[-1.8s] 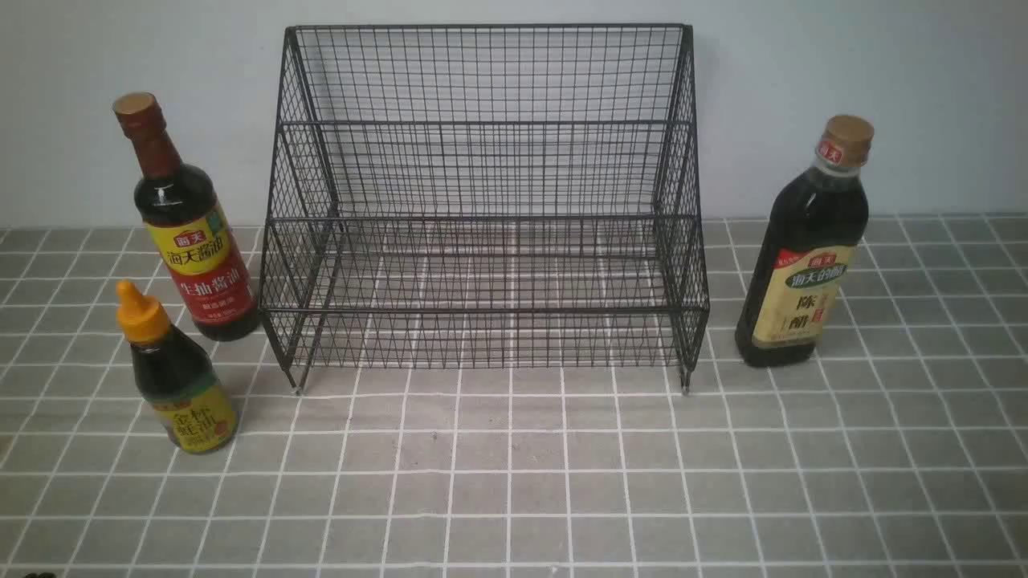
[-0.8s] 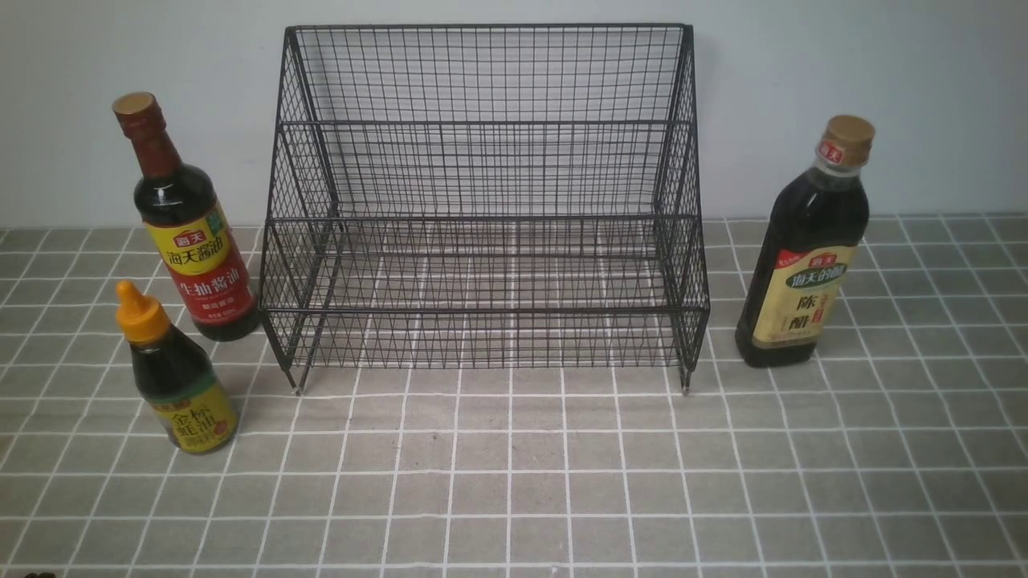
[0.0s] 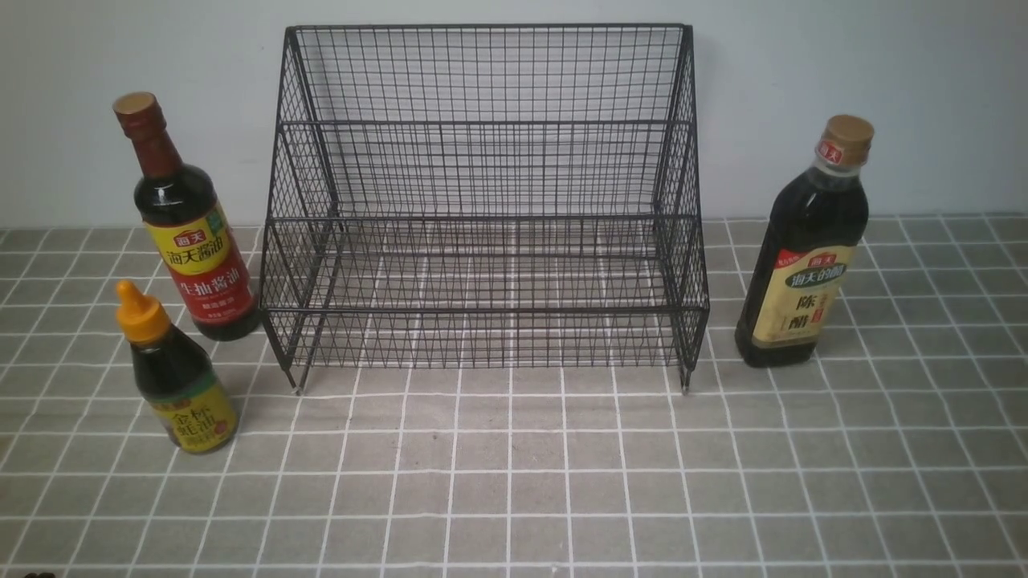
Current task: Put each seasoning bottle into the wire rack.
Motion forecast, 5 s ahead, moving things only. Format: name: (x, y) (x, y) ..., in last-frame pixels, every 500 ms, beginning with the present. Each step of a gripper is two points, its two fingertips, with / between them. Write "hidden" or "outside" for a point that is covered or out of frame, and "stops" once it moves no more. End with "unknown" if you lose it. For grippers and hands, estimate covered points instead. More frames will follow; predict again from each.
vinegar bottle with cream label: (805, 249) (805, 249) (808, 250) (849, 241) (891, 168) (735, 142) (688, 168) (679, 204) (662, 210) (642, 216) (623, 222)
robot's right gripper: outside (979, 89)/outside (791, 122)/(868, 117) (829, 157)/(873, 145) outside outside (681, 55)/(720, 55) (684, 74)/(723, 71) (665, 64)/(722, 59) (644, 35)/(699, 35) (832, 9)/(854, 7)

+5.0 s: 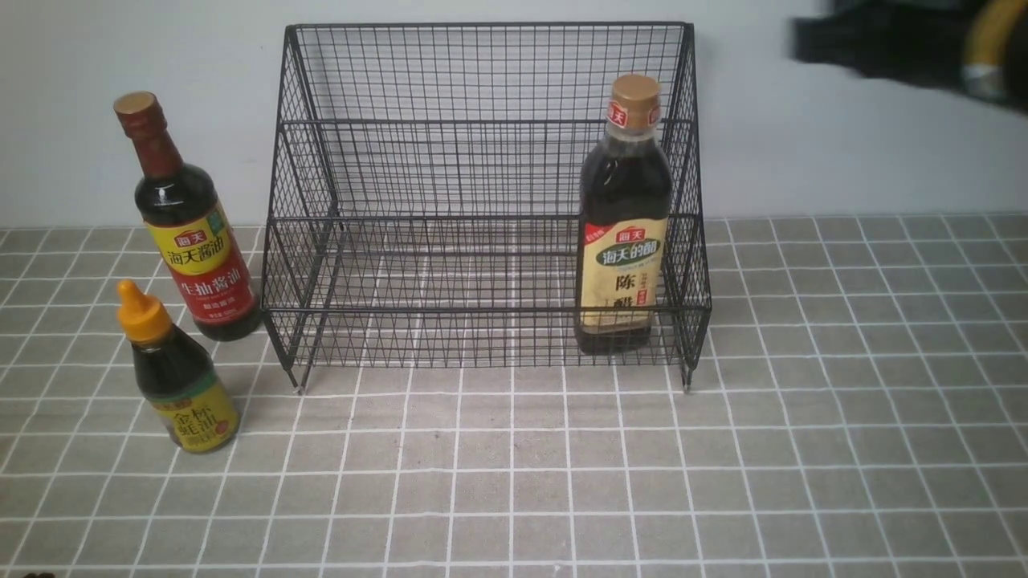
robot's left gripper: outside outside outside outside outside outside outside outside outside outside/(33, 307) (62, 294)/(152, 281)
robot's right gripper: (832, 9)/(854, 7) (909, 232)/(909, 232) outside outside outside outside stops

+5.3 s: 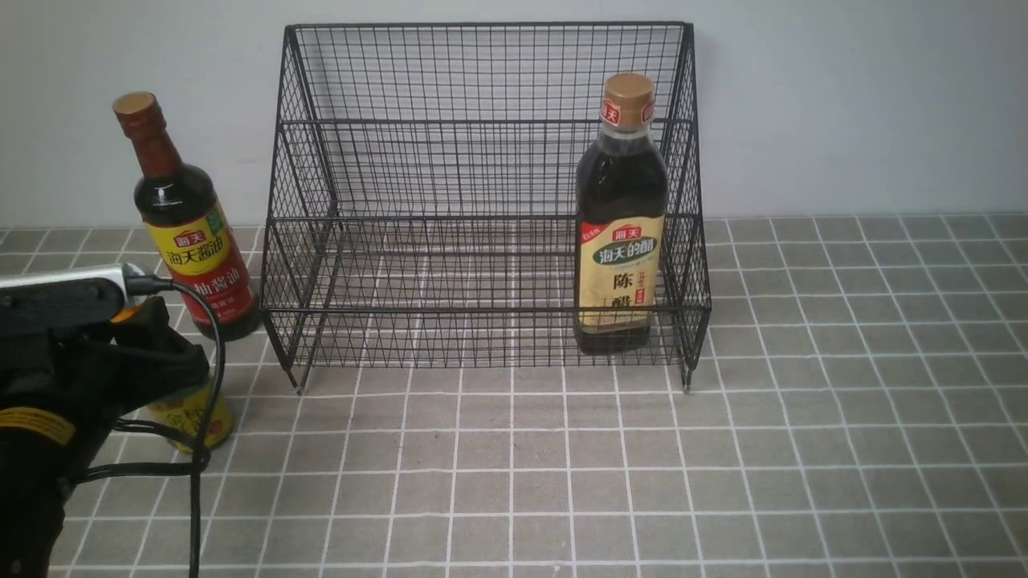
small sauce bottle with orange nozzle: (169, 374) (140, 212) (334, 202) (363, 268) stops
soy sauce bottle with red and yellow label: (191, 230) (191, 230) (191, 230) (191, 230) (191, 230) (191, 230) (191, 230) (183, 224) (163, 210) (144, 196) (159, 152)
robot's left gripper: (119, 306)/(158, 302) (89, 127)/(138, 134) (308, 113)/(345, 123) (342, 195)/(374, 200) (326, 212)/(383, 221) (231, 132)/(313, 141) (50, 56)/(77, 56) (96, 110)/(173, 109) (106, 88)/(181, 87) (144, 127)/(178, 127) outside

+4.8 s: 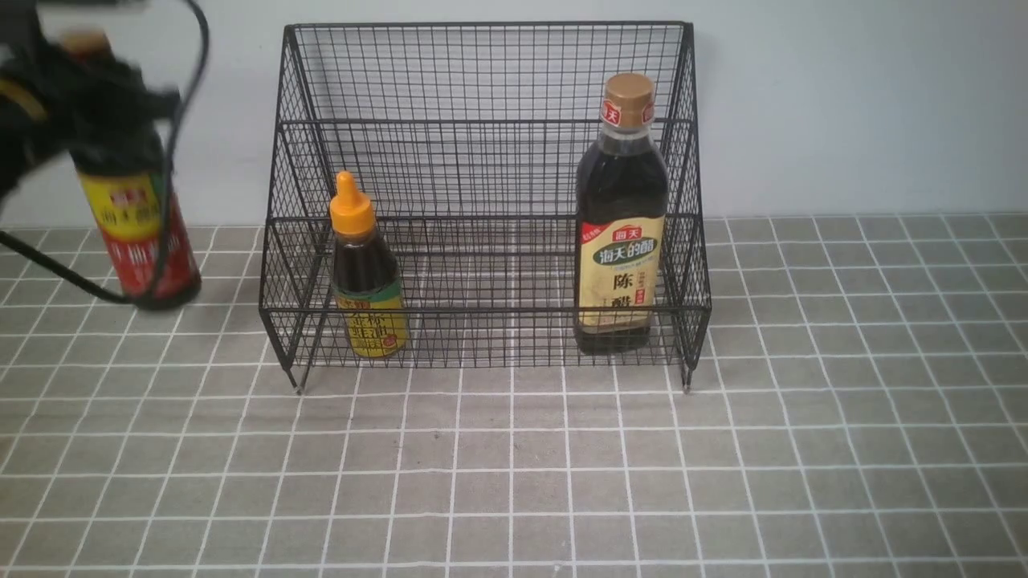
soy sauce bottle with red and yellow label: (132, 188) (201, 98) (273, 56) (338, 111) (356, 163) (362, 176) (369, 179) stops
robot's left gripper: (101, 60)/(139, 63) outside outside outside (350, 46)/(381, 50) (334, 64)/(387, 66) outside (213, 2)/(217, 2) (276, 219)/(276, 219) outside outside

